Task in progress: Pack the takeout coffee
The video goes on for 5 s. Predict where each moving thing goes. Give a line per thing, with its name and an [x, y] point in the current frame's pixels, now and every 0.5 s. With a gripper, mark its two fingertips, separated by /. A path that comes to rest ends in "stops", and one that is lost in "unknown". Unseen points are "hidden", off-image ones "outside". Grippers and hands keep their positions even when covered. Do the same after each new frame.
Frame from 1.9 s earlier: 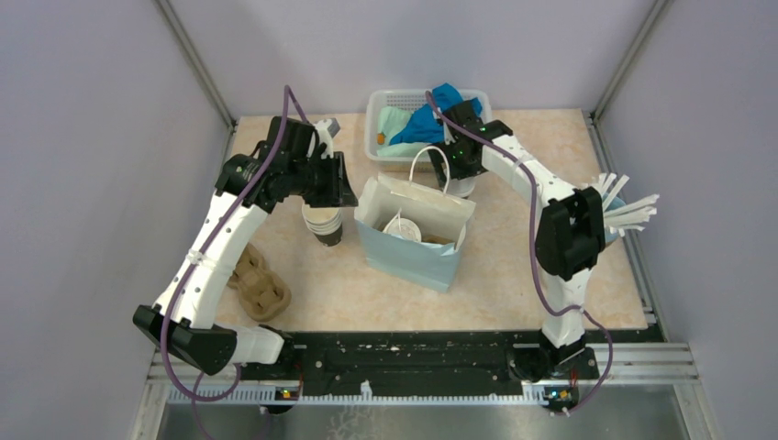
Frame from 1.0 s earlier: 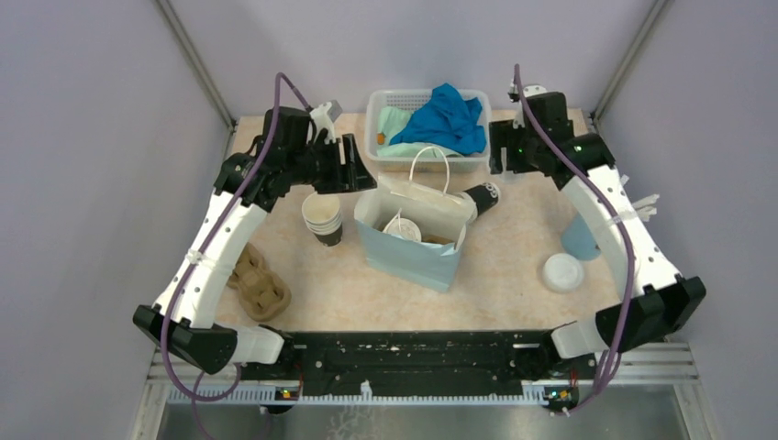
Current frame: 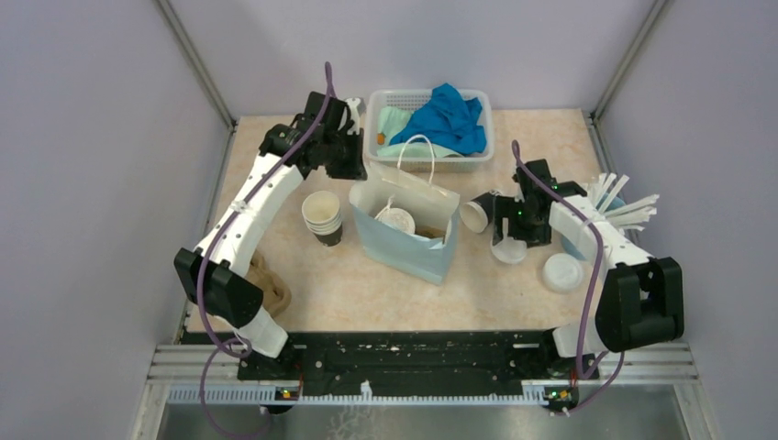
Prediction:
light blue paper bag: [405, 222] [383, 175] stops
black paper coffee cup: [484, 212] [489, 214] [492, 221] [470, 240] [447, 260] [432, 273] stops
white plastic lid: [508, 249] [503, 267] [503, 267] [503, 267] [503, 267] [503, 267] [503, 267] [494, 264] [461, 252] [437, 273] [433, 272]
coffee cup with white lid: [395, 226] [371, 179] [371, 181] hidden hidden hidden hidden hidden hidden hidden hidden
brown cardboard cup carrier: [410, 237] [384, 190] hidden hidden hidden hidden hidden hidden hidden hidden hidden
robot's left gripper: [364, 176]/[364, 176] [344, 142]/[346, 142] [335, 147]/[356, 147] [306, 152]/[332, 151] [347, 205]/[369, 200] [371, 220]/[393, 218] [370, 219]/[393, 217] [370, 219]/[393, 217] [369, 224]/[393, 222] [369, 240]/[393, 238] [367, 240]/[391, 239]
robot's right gripper: [495, 243]/[526, 245] [492, 259]/[526, 262] [480, 218]/[506, 212] [486, 211]/[486, 211] [455, 266]/[458, 266] [490, 241]/[525, 245] [491, 263]/[526, 264] [490, 265]/[522, 265] [468, 250]/[496, 247] [422, 273]/[450, 262] [420, 270]/[448, 258]

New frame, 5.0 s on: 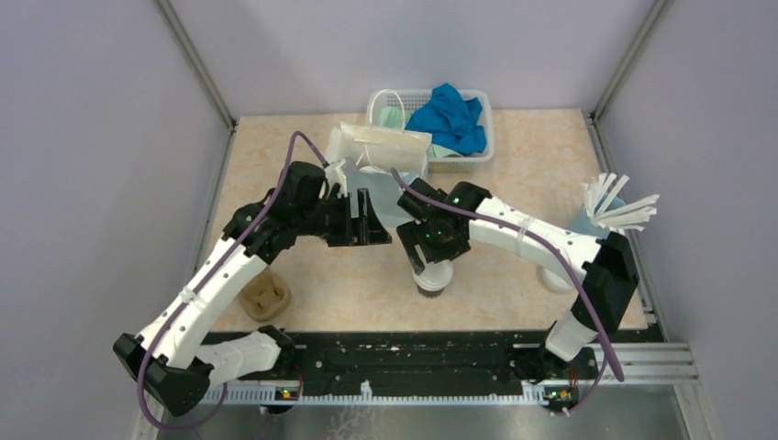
robot's left gripper: [367, 240]/[391, 239] [366, 246]/[392, 244] [399, 277]/[414, 273] [412, 282]/[426, 276] [410, 287]/[422, 282] [409, 269]/[431, 262] [409, 266]/[427, 259] [408, 271]/[424, 265] [406, 268]/[422, 263] [402, 269]/[419, 264] [407, 280]/[419, 276]
robot's right gripper: [419, 271]/[448, 259] [412, 264]/[446, 251] [451, 270]/[470, 275] [446, 269]/[457, 275] [448, 277]/[454, 284] [448, 269]/[459, 277] [437, 283]/[448, 293] [437, 286]/[449, 296] [435, 279]/[448, 290] [439, 259]/[453, 268] [438, 264]/[449, 273]

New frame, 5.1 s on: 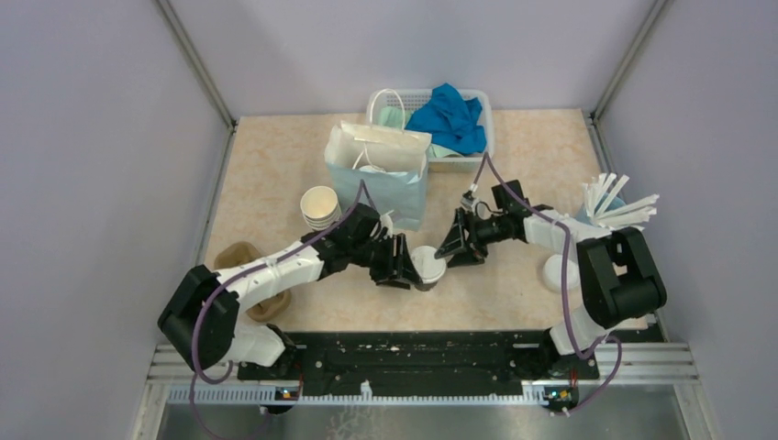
robot's left gripper: [411, 286]/[422, 283] [398, 263]/[415, 256] [402, 273]/[413, 268] [398, 273]/[407, 268] stops
robot's right gripper: [436, 255]/[447, 264] [436, 258]/[452, 268] [435, 265]/[447, 275] [435, 259]/[447, 269] [437, 260]/[446, 269] [441, 258]/[449, 267] [445, 265]/[451, 271] [443, 265]/[448, 270] [441, 264]/[445, 269] [442, 267]/[451, 276] [432, 283]/[443, 293]

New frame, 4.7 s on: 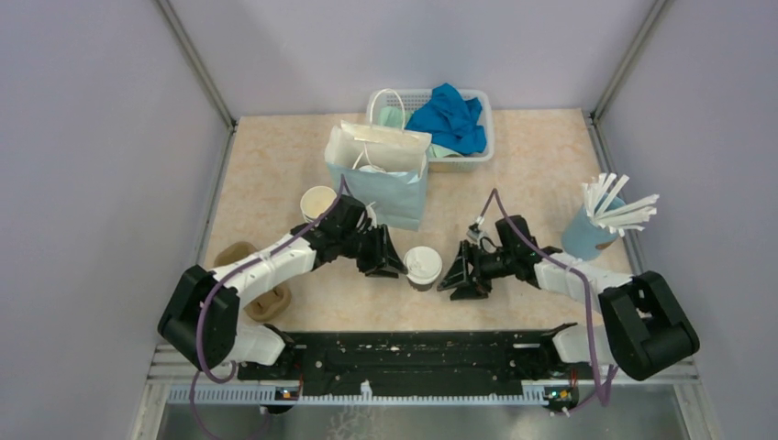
black paper coffee cup: [422, 269] [422, 266] [419, 259] [413, 254] [407, 249] stops
white plastic lid: [422, 264] [422, 260] [419, 254] [413, 248] [407, 243] stops
robot's left gripper: [398, 275]/[406, 272] [399, 275]/[407, 271] [400, 273]/[408, 270] [400, 269]/[408, 266] [397, 266]/[406, 262] [389, 255]/[409, 248] [362, 232]/[386, 228] [352, 240]/[377, 235] stops
robot's right gripper: [438, 287]/[449, 296] [425, 277]/[435, 287] [426, 270]/[435, 280] [425, 263]/[433, 273] [420, 256]/[429, 264] [419, 256]/[443, 260] [408, 243]/[438, 232] [398, 246]/[428, 233] [392, 237]/[424, 227] stops

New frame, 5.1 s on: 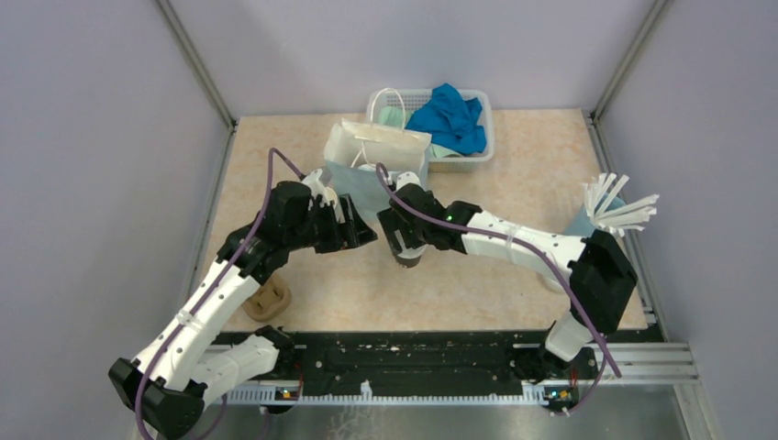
light blue paper bag: [378, 173] [378, 173] [380, 174] [386, 174] [404, 213] [405, 236] [396, 244] [394, 246] [395, 246] [402, 233] [411, 222]
black paper coffee cup: [408, 244] [417, 243] [455, 239] [481, 216] [476, 188] [456, 190] [436, 204] [432, 208] [428, 208] stops
white plastic lid: [408, 239] [418, 238] [458, 234] [486, 210] [483, 183] [464, 184] [445, 196] [440, 199] [436, 200] [433, 202] [431, 206]
coffee cup with white lid: [371, 181] [371, 181] [371, 181] hidden [399, 231] [395, 236] [388, 244] [387, 246] [387, 245] [395, 229] [404, 218]
brown cardboard cup carrier: hidden hidden hidden hidden hidden hidden [399, 256] [399, 256] [399, 256] [409, 245] [420, 237]
robot's left gripper: [350, 240]/[375, 235] [346, 236]/[372, 231] [362, 173]/[386, 160] [392, 146]/[395, 145] [414, 168]/[414, 168] [392, 199]/[405, 195] [339, 167]/[368, 162] [356, 179]/[377, 180] [371, 186]/[381, 189] [391, 181]/[391, 181] [395, 170]/[395, 170]
robot's right gripper: [393, 242]/[421, 228] [403, 240]/[431, 228] [448, 236]/[479, 225] [473, 213]/[509, 199] [474, 176]/[511, 158] [448, 192]/[476, 170] [436, 203]/[461, 181] [435, 204]/[459, 182] [430, 205]/[453, 181] [425, 206]/[447, 181] [425, 211]/[446, 185]

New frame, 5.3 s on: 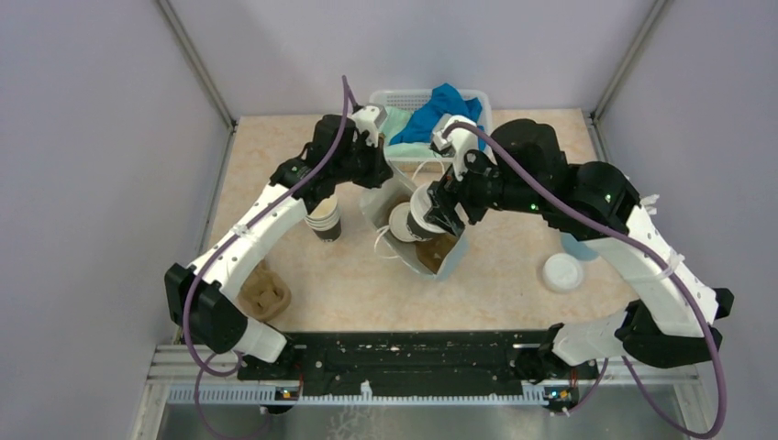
black paper coffee cup: [429, 214] [423, 220] [427, 231] [433, 234] [434, 231] [433, 229] [434, 228] [436, 229] [438, 231] stops
white plastic lid: [433, 209] [425, 216] [428, 229] [434, 232] [435, 229] [434, 227] [435, 226] [437, 227] [439, 228] stops
brown cardboard cup carrier: [422, 239] [420, 240] [416, 236] [415, 229] [415, 226] [415, 225] [415, 225] [417, 228] hidden hidden hidden
robot's left gripper: [392, 173]/[392, 173] [386, 175]/[386, 175] [384, 175]/[384, 175] [381, 185]/[381, 185] [382, 178]/[382, 178] [377, 192]/[377, 192] [377, 197]/[377, 197] [384, 199]/[384, 199] [384, 204]/[384, 204] [386, 210]/[386, 210] [387, 216]/[387, 216]
robot's right gripper: [427, 214]/[446, 186] [414, 220]/[429, 192] [421, 237]/[435, 209] [429, 247]/[442, 218] [430, 235]/[440, 207] [433, 230]/[444, 204] [433, 223]/[445, 198] [429, 230]/[441, 205] [433, 230]/[446, 206] [435, 225]/[450, 202] [437, 225]/[454, 203]

